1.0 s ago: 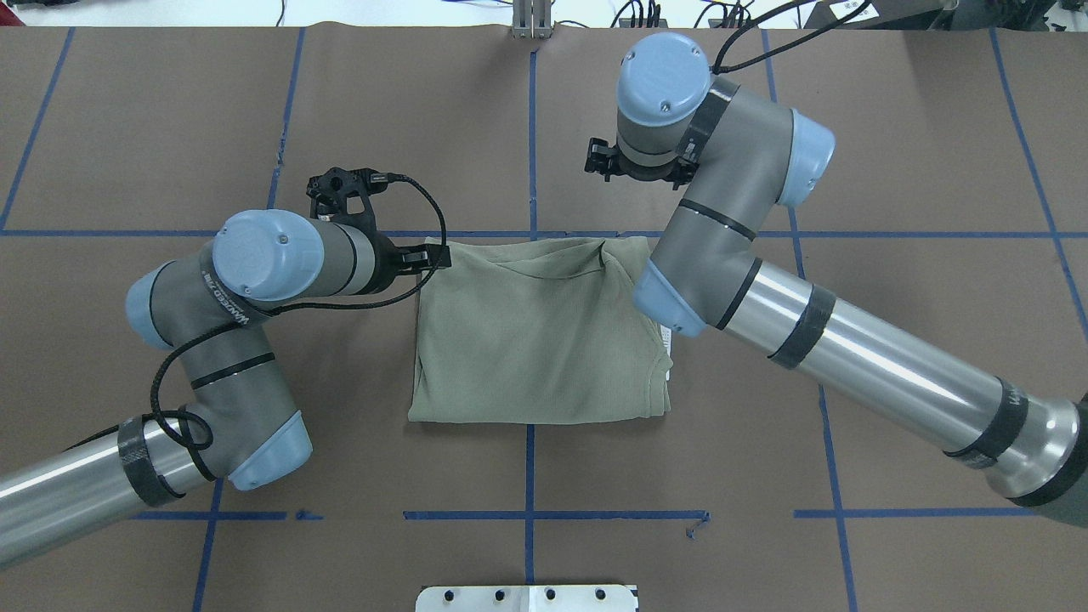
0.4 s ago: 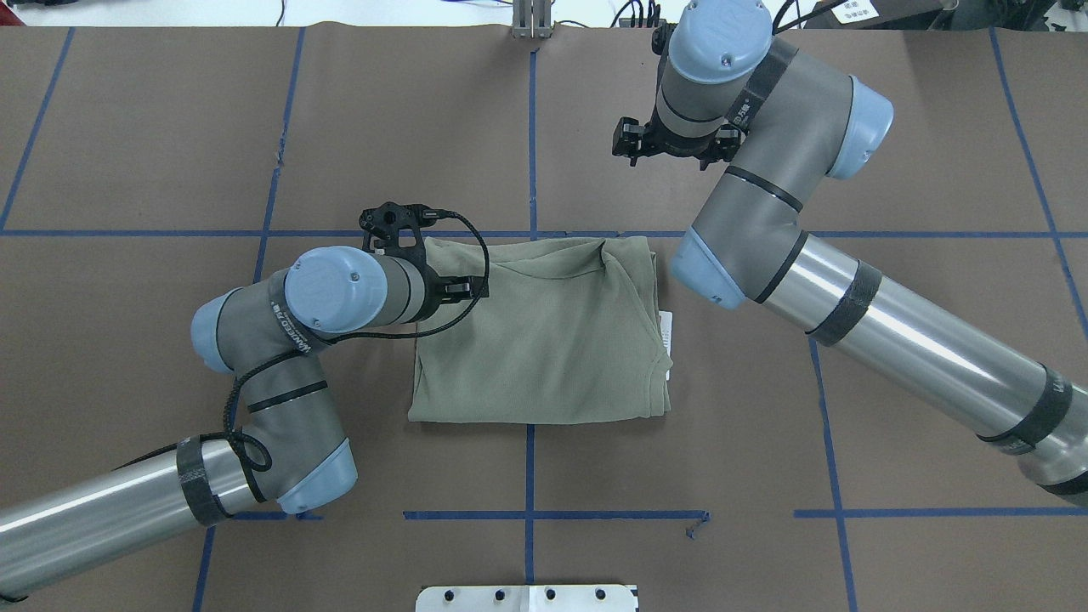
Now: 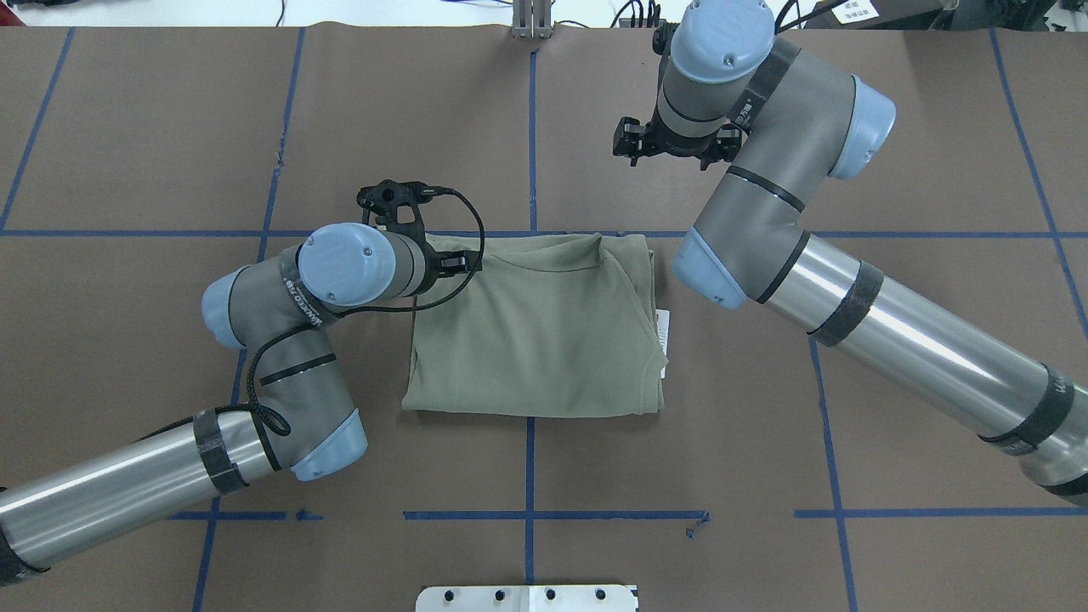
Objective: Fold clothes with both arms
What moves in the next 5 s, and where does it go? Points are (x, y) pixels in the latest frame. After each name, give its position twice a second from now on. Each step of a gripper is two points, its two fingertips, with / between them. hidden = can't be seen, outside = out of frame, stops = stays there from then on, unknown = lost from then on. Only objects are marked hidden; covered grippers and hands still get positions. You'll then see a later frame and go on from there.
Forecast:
olive green folded shirt: (536, 326) (491, 285) stops
robot's left gripper: (411, 271)/(467, 265) (369, 231)/(425, 225) (336, 180)/(398, 183) (175, 115)/(245, 139) outside outside outside outside stops
robot's right gripper: (635, 161)/(699, 165) (639, 164)/(702, 167) (687, 145)/(752, 145) (901, 106)/(966, 92) outside outside outside stops

